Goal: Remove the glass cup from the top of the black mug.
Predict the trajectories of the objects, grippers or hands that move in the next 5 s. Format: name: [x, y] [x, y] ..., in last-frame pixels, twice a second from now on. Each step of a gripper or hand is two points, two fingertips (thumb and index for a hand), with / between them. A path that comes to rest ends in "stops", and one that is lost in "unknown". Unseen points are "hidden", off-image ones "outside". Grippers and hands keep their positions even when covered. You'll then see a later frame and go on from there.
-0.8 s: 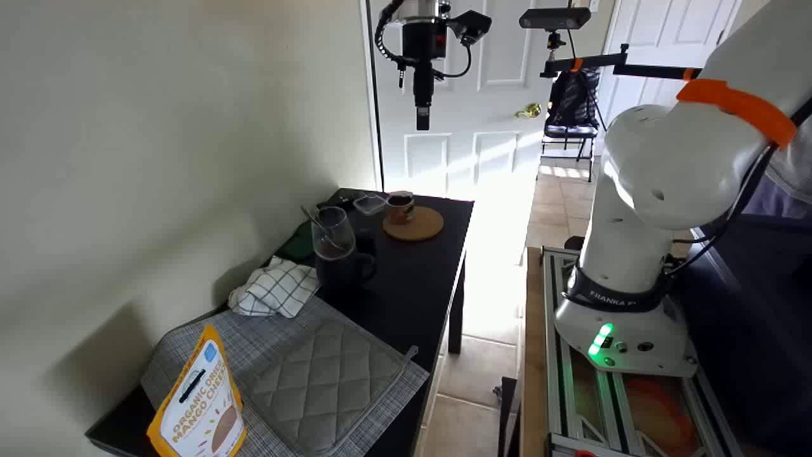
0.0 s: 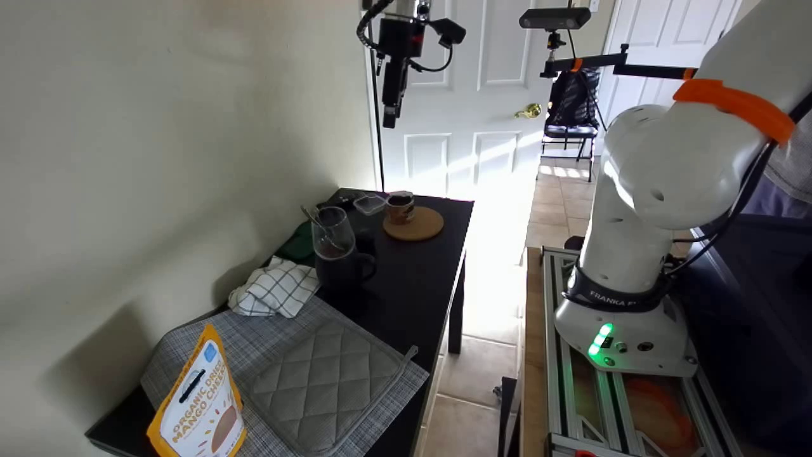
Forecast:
clear glass cup with spoons: [332, 234] [332, 234] [332, 234] [332, 234] [332, 234] [327, 231] [316, 225] [305, 219] [297, 253] [284, 278] [270, 297]
human hand: outside outside outside outside outside outside outside [801, 132]/[803, 142] [787, 74]/[791, 82] outside outside
gripper: [395, 118]/[391, 128] [364, 152]/[355, 175] [362, 173]/[350, 196] [348, 181]/[335, 205] [343, 197]/[336, 212] [337, 215]/[336, 217] [331, 204]/[331, 206] [316, 186]/[315, 188] [296, 229]/[296, 230] [296, 236]/[296, 238] [290, 280]/[289, 281]

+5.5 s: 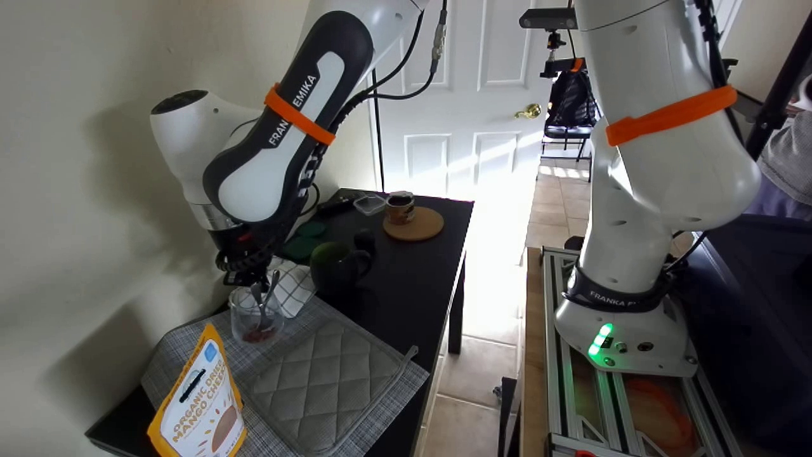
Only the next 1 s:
gripper: [264, 287]/[263, 289] [271, 291]/[269, 293] [267, 267]/[255, 288]

